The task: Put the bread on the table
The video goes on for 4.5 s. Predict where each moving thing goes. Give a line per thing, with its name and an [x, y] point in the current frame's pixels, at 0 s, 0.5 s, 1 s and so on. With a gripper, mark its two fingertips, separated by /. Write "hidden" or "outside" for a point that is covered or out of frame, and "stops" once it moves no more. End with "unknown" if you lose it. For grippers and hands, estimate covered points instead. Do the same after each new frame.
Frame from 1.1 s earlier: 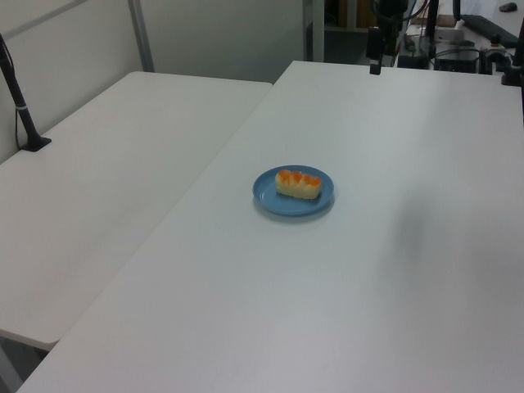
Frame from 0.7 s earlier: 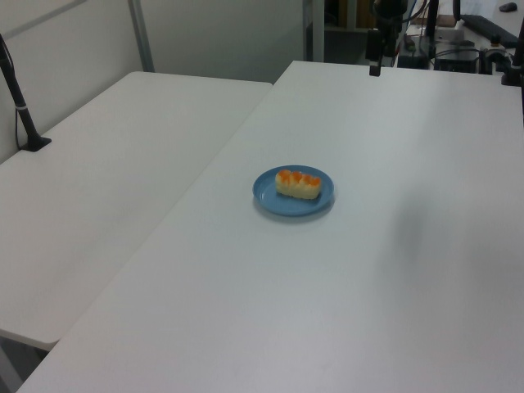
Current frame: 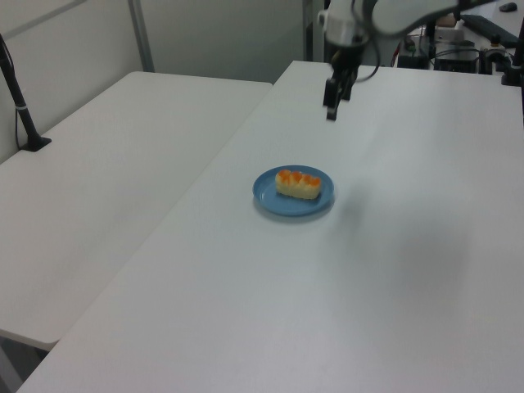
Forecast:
yellow bread with orange top: [298, 184] [298, 184] [298, 184] [291, 181] [281, 202] [285, 235] [286, 242] stops
gripper: [342, 105]/[330, 123] [314, 160]/[301, 179] [303, 178]/[288, 196] [293, 183]/[287, 190] [278, 195]/[274, 201] [285, 234]/[278, 246] [287, 220]/[273, 244] [315, 139]/[303, 163] [362, 73]/[353, 92] [392, 46]/[382, 62]

